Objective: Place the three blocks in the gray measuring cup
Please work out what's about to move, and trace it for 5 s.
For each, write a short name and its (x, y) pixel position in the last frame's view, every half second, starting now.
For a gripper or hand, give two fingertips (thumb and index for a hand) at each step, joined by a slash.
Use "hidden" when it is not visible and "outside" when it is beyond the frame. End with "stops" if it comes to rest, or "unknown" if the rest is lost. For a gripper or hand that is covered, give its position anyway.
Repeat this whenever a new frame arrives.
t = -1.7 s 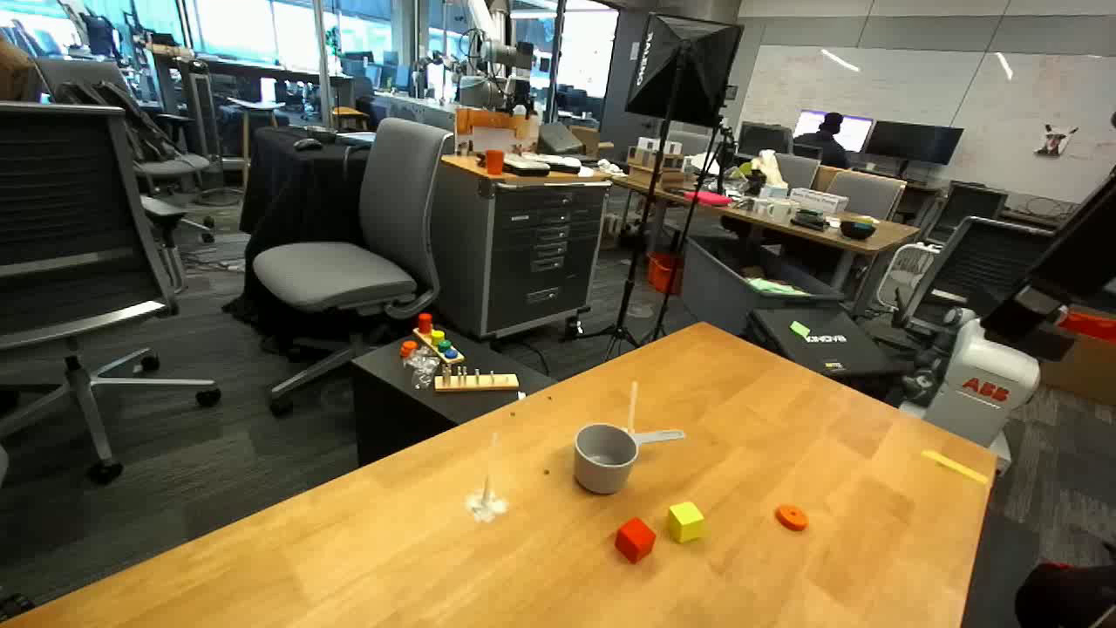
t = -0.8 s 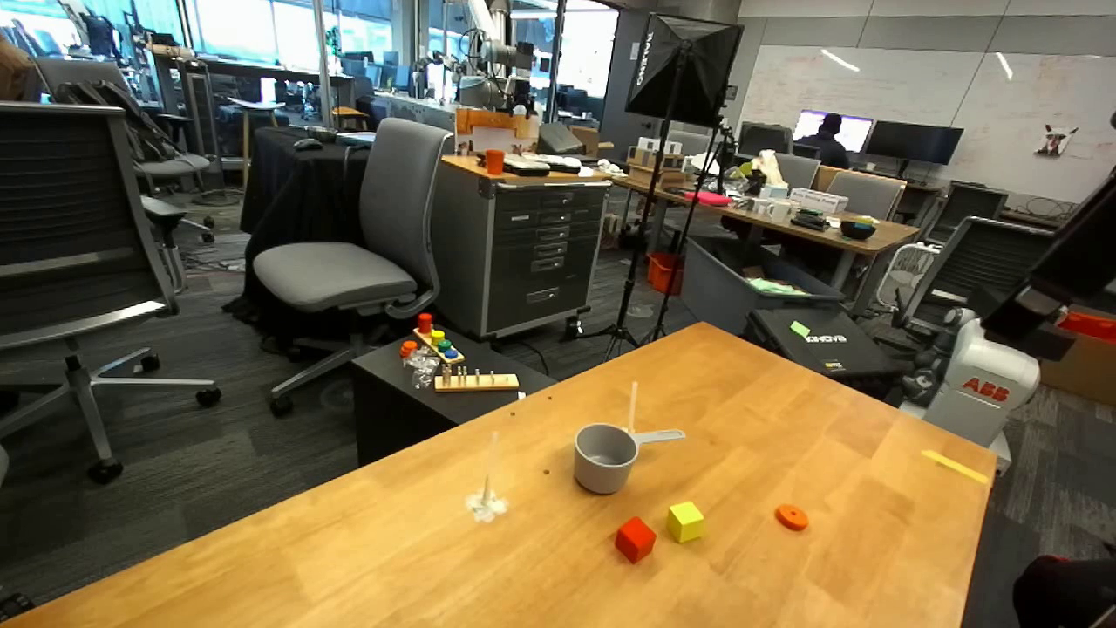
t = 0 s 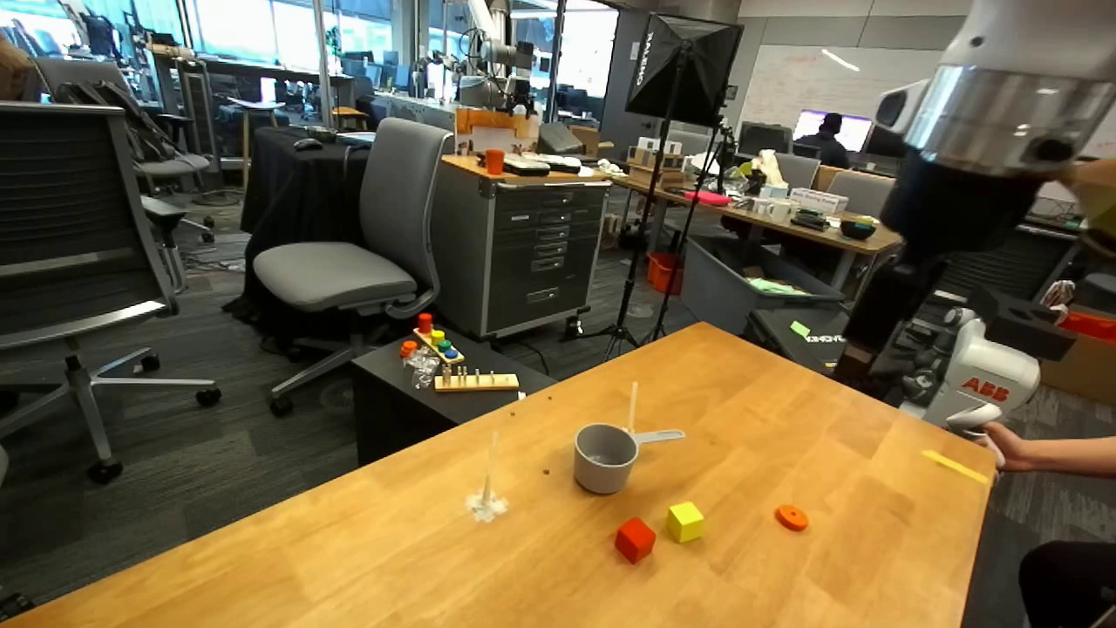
operator's hand: (987, 426)/(968, 436) (980, 480)/(965, 493) (976, 496)/(961, 509) (974, 506)/(958, 519) (1078, 490)/(1049, 496) (1081, 486)/(1040, 494) (1063, 500)/(1021, 507) (1057, 500)/(1017, 507) (1059, 495)/(1017, 502) (1061, 490)/(1018, 497) (1063, 486)/(1018, 493)
gripper: (881, 336)/(849, 376) (762, 376)/(720, 416) (720, 449)/(678, 499) (698, 481)/(652, 530) (680, 480)/(630, 529) (685, 482)/(637, 529) (673, 491)/(624, 535) (659, 511)/(609, 554) (636, 522)/(606, 545) (627, 526)/(626, 527) (640, 516)/(610, 535)

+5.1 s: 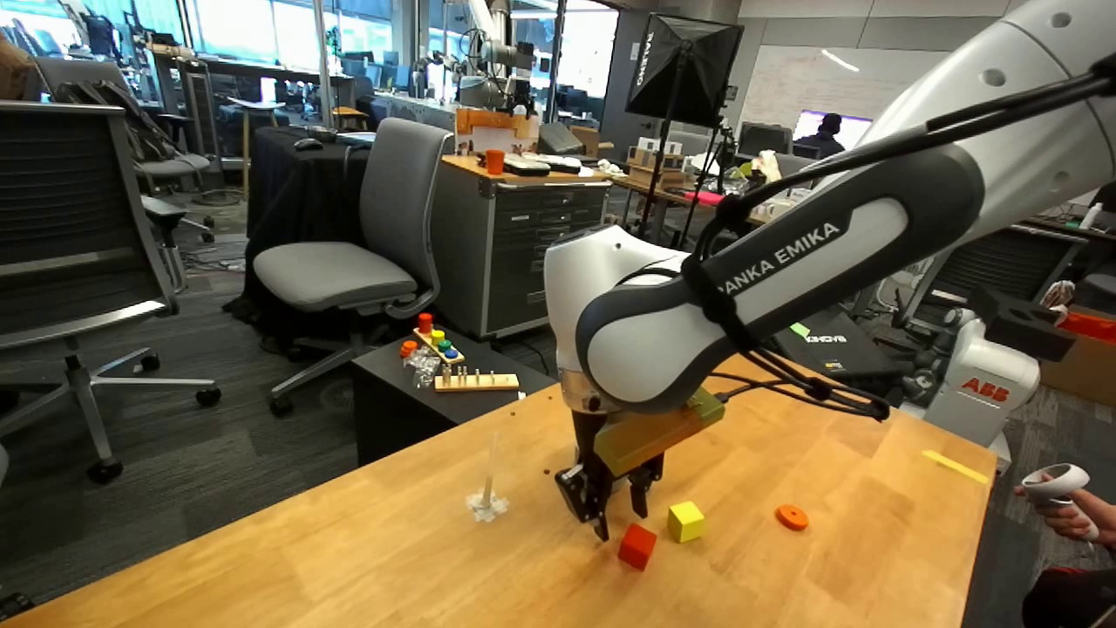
operator's hand: (1064, 485)/(1018, 492) (1082, 487)/(1050, 497) (1100, 489)/(1082, 501) (1114, 489)/(1107, 501) (1109, 485)/(1078, 497) (1086, 498)/(1045, 509) (1078, 501)/(1038, 512) (1071, 502)/(1033, 514) (1059, 497)/(1024, 512) (1047, 497)/(1014, 512) (1044, 500)/(1011, 515)
gripper: (639, 515)/(605, 536) (646, 505)/(598, 553) (650, 498)/(609, 550) (666, 502)/(628, 559) (681, 496)/(647, 555) (678, 493)/(644, 553) (679, 503)/(645, 562) (665, 524)/(648, 555) (663, 522)/(646, 550) (665, 489)/(643, 549) (665, 476)/(657, 537)

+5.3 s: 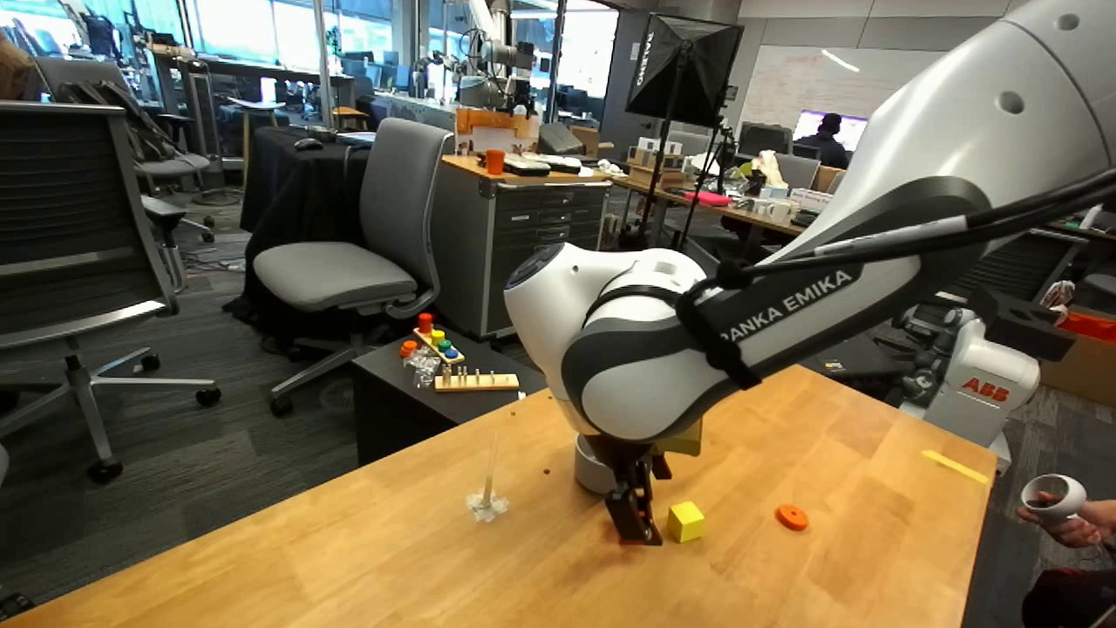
operator's hand: (1051, 497)/(1018, 513) (1051, 497)/(1015, 508) (1066, 491)/(1032, 501) (1074, 493)/(1048, 505) (1083, 500)/(1061, 513) (1086, 502)/(1063, 515) (1086, 500)/(1062, 512) (1086, 497)/(1045, 496) (1083, 495)/(1050, 500) (1082, 492)/(1055, 502) (1082, 488)/(1059, 501)
gripper: (664, 479)/(655, 540) (668, 481)/(658, 540) (653, 482)/(618, 534) (646, 488)/(590, 522) (651, 498)/(586, 520) (663, 510)/(596, 529) (666, 510)/(604, 526) (663, 508)/(610, 521) (647, 509)/(581, 522) (642, 524)/(573, 532) (634, 529)/(585, 534)

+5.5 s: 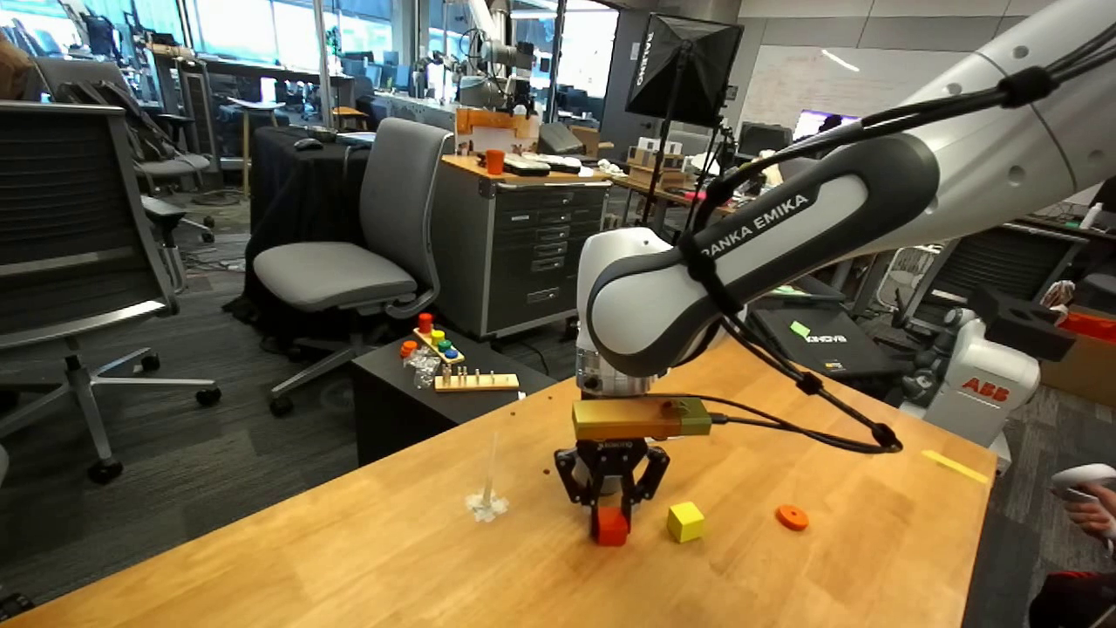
red cube block: (612, 527) (601, 493) (593, 433) (614, 421) (603, 457) stops
operator's hand: (1083, 485)/(1062, 501) (1069, 439)/(1043, 453) (1064, 431)/(1039, 447) (1067, 446)/(1028, 445) (1085, 448)/(1045, 449) outside outside (1113, 491)/(1099, 503) (1103, 498)/(1077, 506) (1100, 505)/(1061, 507) (1103, 491)/(1071, 499)
gripper: (625, 530)/(597, 532) (613, 498)/(586, 500) (605, 437)/(578, 437) (628, 423)/(601, 423) (652, 418)/(590, 420) (665, 447)/(600, 454) (697, 470)/(632, 489) (731, 474)/(673, 502) (734, 482)/(679, 511) (727, 491)/(672, 521) (710, 506)/(671, 527)

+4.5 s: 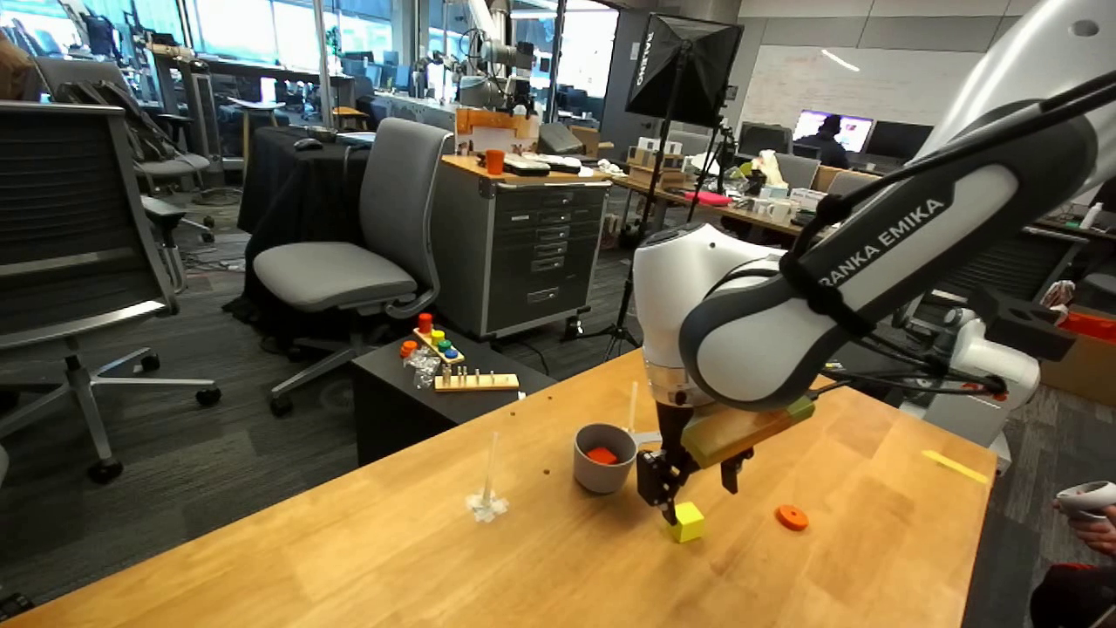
yellow cube block: (685, 522) (687, 519) (689, 516) (661, 468) (642, 427) (632, 412) (615, 424) (610, 443) (610, 443) hidden hidden
operator's hand: (1100, 506)/(1060, 508) (1103, 492)/(1071, 500) (1106, 478)/(1081, 492) (1106, 436)/(1084, 452) (1082, 439)/(1049, 453) (1051, 437)/(1019, 449) (1051, 447)/(1013, 452) (1078, 457)/(1039, 461) (1102, 466)/(1069, 478) outside outside
gripper: (728, 491)/(673, 520) (711, 505)/(670, 527) (698, 509)/(674, 520) (671, 462)/(646, 471) (653, 421)/(627, 428) (642, 407)/(617, 413) (625, 412)/(596, 418) (644, 421)/(585, 436) (635, 466)/(576, 499) (622, 528)/(570, 592) (605, 614)/outside

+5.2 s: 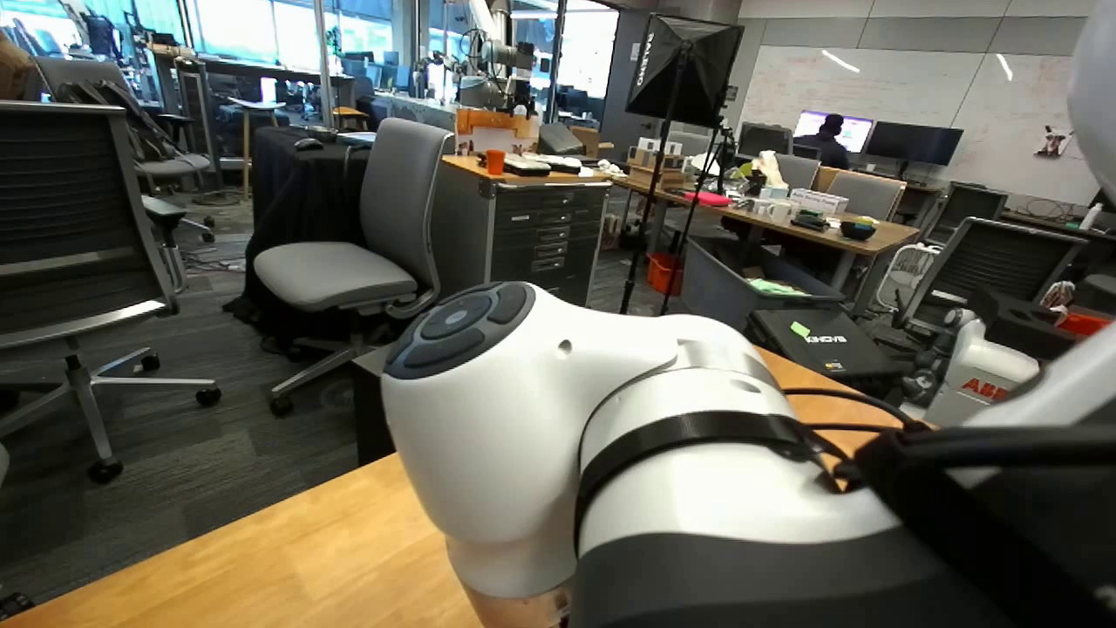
green cube block: hidden hidden hidden hidden hidden (581, 513) (602, 440) (610, 430) (605, 447) stops
operator's hand: outside outside outside outside outside (1081, 438)/(1038, 445) (1076, 438)/(1031, 445) (1061, 446)/(1016, 451) (1066, 448)/(1022, 455) (1085, 447)/(1043, 454) outside
gripper: outside outside outside outside outside (586, 514)/(574, 546) (608, 437)/(592, 458) (619, 427)/(601, 446) (631, 420)/(593, 456) (631, 421)/(587, 461) (626, 426)/(579, 470)

